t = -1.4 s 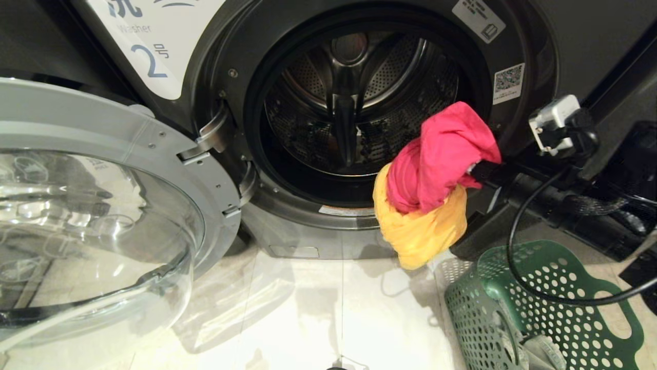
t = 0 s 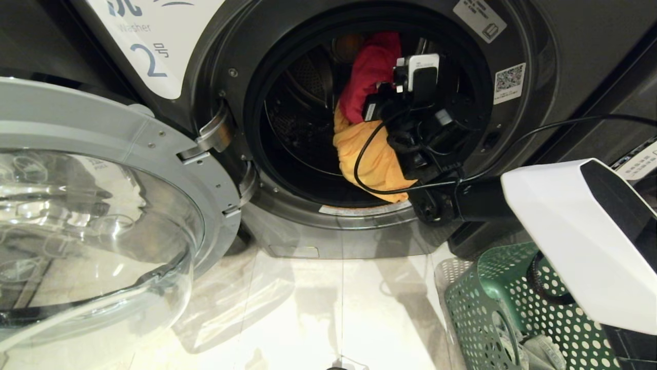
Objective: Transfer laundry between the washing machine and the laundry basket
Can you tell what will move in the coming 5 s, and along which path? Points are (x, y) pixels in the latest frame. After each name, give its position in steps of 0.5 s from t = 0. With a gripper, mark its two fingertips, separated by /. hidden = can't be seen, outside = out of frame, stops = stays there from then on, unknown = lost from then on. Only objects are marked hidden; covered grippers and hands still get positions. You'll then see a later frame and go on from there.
red garment: (372, 79) (364, 105) (356, 130) (351, 147) stops
yellow garment: (371, 158) (365, 154) (359, 151) (357, 150) (362, 153) stops
robot's right gripper: (380, 67)/(384, 67) (362, 115)/(365, 114) (354, 123)/(373, 117) (350, 129)/(386, 119) (370, 97)/(417, 91) (377, 132)/(424, 121) (414, 230)/(460, 212) (537, 289)/(599, 293) (566, 335)/(631, 354) (554, 351)/(612, 368) (527, 369)/outside

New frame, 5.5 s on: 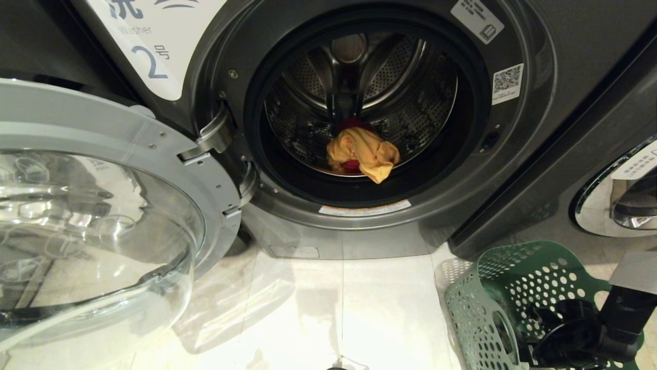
faded denim shorts: (540, 355) (540, 355) (540, 355) (540, 355) (535, 340) (513, 311) (485, 276) (439, 235) (414, 210) (392, 187) (371, 164)
robot's right gripper: (508, 359)/(546, 360) (491, 352)/(524, 351) (491, 349)/(511, 348) (501, 349)/(504, 349) (523, 342)/(527, 342) (563, 305)/(567, 304) (523, 242)/(527, 238) (491, 173)/(496, 169) (434, 140)/(439, 138) (410, 101)/(415, 100) (400, 67)/(405, 66)

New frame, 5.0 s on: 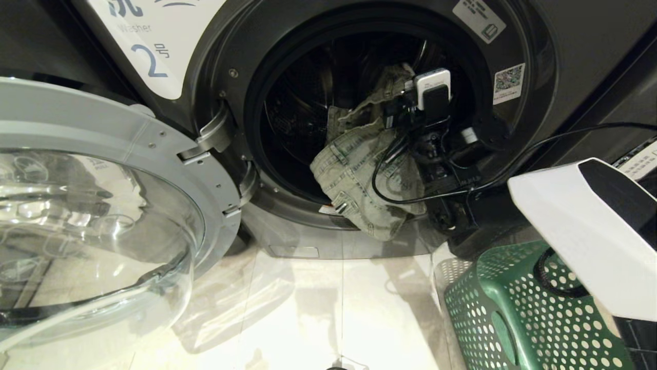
faded denim shorts: (371, 164) (361, 158) (359, 164) (354, 168) (349, 175) stops
robot's right gripper: (400, 67)/(405, 66) (386, 61)/(391, 59) (379, 78)/(384, 76) (370, 85)/(399, 75) (366, 116)/(405, 101) (363, 130)/(404, 113) (365, 133)/(409, 114) (342, 200)/(384, 171) (349, 268)/(386, 235) (343, 283)/(380, 257) (337, 278)/(365, 265)

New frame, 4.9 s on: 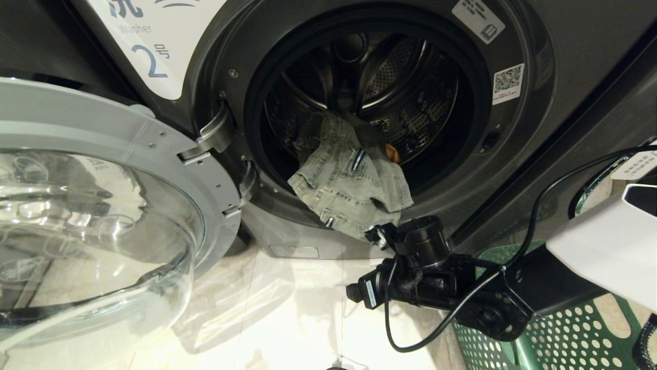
faded denim shorts: (348, 178) (348, 178) (348, 178) (348, 177) (348, 172) (343, 162) (346, 151) (355, 146) (357, 147) (360, 154) (360, 152)
robot's right gripper: (336, 285)/(371, 268) (348, 272)/(352, 270) (343, 249)/(345, 248) (351, 237)/(352, 236) (356, 208)/(358, 208) (355, 179)/(356, 178) (350, 136)/(351, 135) (359, 126)/(360, 125) (372, 130)/(374, 130) (394, 178)/(395, 179) (383, 173)/(385, 173)

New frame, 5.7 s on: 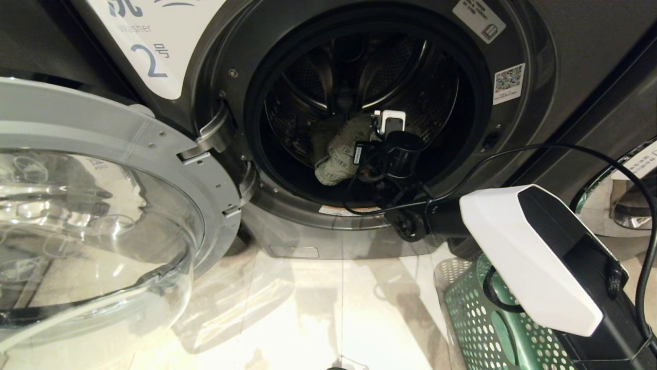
faded denim shorts: (359, 149) (359, 152) (359, 155) (359, 155) (360, 154) (360, 152) (361, 149) (364, 135) (368, 123) stops
robot's right gripper: (374, 133)/(376, 133) (373, 147)/(375, 147) (383, 179)/(384, 179) (390, 197)/(392, 197) (404, 219)/(406, 219) (408, 213)/(411, 213) (415, 212)/(417, 212) (415, 213)/(417, 213) (396, 204)/(398, 204) (366, 193)/(368, 192) (358, 158)/(360, 158)

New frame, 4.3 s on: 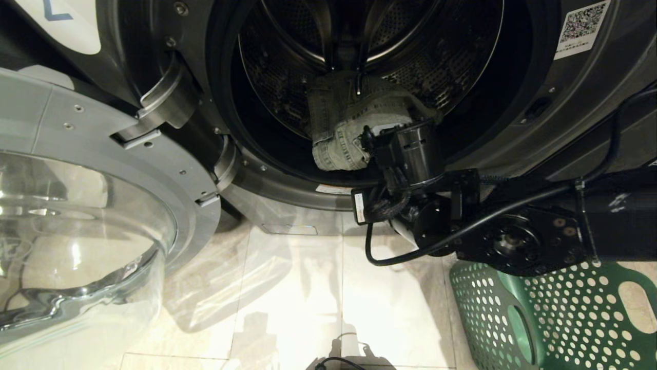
faded denim shorts: (368, 123) (369, 122) (373, 116) (371, 106) (371, 103) (373, 106) (371, 101) (370, 97) (372, 104) (374, 110) (375, 113)
robot's right gripper: (371, 191)/(373, 190) (359, 168)/(361, 168) (365, 146)/(367, 146) (397, 81)/(399, 81) (397, 87)/(399, 87) (381, 84)/(383, 85) (378, 67)/(380, 68) (404, 51)/(406, 52) (432, 82)/(434, 83) (406, 79)/(408, 80) (377, 116)/(379, 117)

